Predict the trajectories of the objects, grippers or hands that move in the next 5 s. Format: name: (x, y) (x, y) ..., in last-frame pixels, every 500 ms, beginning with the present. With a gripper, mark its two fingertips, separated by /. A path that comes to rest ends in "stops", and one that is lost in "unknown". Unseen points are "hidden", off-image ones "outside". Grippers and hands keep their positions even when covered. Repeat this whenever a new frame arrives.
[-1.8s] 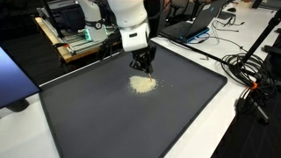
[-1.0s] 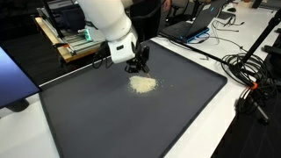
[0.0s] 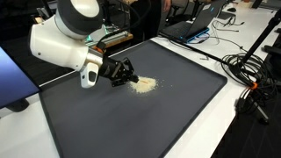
thin wooden stick: (140, 81) (136, 84) (132, 86) (129, 82) (127, 72) (128, 63) (133, 57) (133, 57) (135, 56) (137, 54) (139, 52)
gripper: (135, 80)/(136, 78) (130, 84)/(131, 82) (128, 85)/(130, 83) (124, 81)/(125, 80) (122, 70)/(124, 68) (123, 59)/(125, 57) (129, 53)/(131, 52) (132, 53)/(133, 52) (132, 53)/(133, 52) (132, 51)/(133, 50) (142, 45)/(143, 45)

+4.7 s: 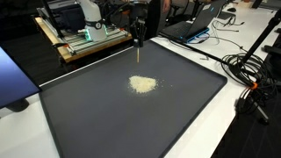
thin wooden stick: (138, 53) (140, 52) (142, 50) (150, 51) (158, 55) (163, 59) (168, 61) (170, 62) (170, 63) (163, 60) (157, 59)
gripper: (138, 48)/(139, 47) (143, 45)/(144, 45) (143, 44)/(144, 45) (152, 45)/(152, 46) (161, 50)/(161, 51) (166, 54)/(165, 55) (171, 56)/(170, 57) (175, 59)/(174, 59) (174, 57)/(173, 57) (169, 54)/(168, 53) (155, 54)/(155, 53)

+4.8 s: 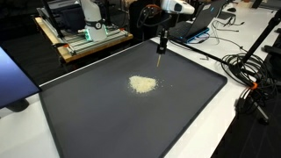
thin wooden stick: (159, 59) (154, 58) (149, 58) (145, 58) (141, 65) (140, 67) (139, 70) (139, 72) stops
gripper: (160, 54)/(160, 53) (148, 53)/(148, 52) (145, 52)/(146, 51) (144, 53)/(145, 52) (140, 60)/(141, 59) (139, 65)/(140, 64) (139, 67)/(140, 66) (138, 69)/(139, 68) stops

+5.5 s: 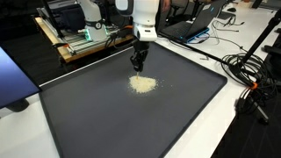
thin wooden stick: (138, 73) (139, 70) (140, 65) (142, 60) (144, 58) (148, 58) (154, 60) (157, 65) stops
gripper: (137, 71)/(138, 70) (138, 68)/(139, 67) (142, 60)/(143, 59) (145, 52)/(146, 53) (146, 53)/(146, 53) (150, 53)/(150, 53) (157, 55)/(157, 56) (160, 61)/(159, 61) (158, 62)/(158, 62) (160, 62)/(160, 62) (161, 59)/(160, 59)

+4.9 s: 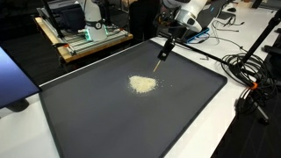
thin wooden stick: (158, 65) (151, 67) (145, 70) (140, 69) (133, 70) (133, 70) (130, 72) (126, 73) (126, 75) (127, 77) (127, 78)
gripper: (161, 60)/(161, 59) (155, 61)/(156, 60) (144, 67)/(145, 65) (135, 66)/(137, 65) (128, 67)/(130, 66) (129, 67)/(130, 66) (126, 69)/(127, 67) (122, 72)/(124, 71) (122, 74)/(123, 73) (124, 75)/(125, 75) (124, 75)/(126, 74)

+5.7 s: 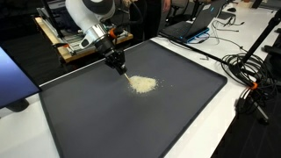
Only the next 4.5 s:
thin wooden stick: (126, 76) (122, 75) (120, 72) (122, 68) (128, 65) (136, 63) (140, 66) (143, 72) (144, 76) (144, 77)
gripper: (124, 73)/(125, 73) (119, 71)/(121, 71) (114, 69)/(116, 68) (117, 64)/(120, 63) (125, 61)/(127, 60) (134, 58)/(136, 57) (139, 61)/(141, 60) (142, 68)/(144, 67) (142, 73)/(144, 72) (143, 74)/(145, 73)

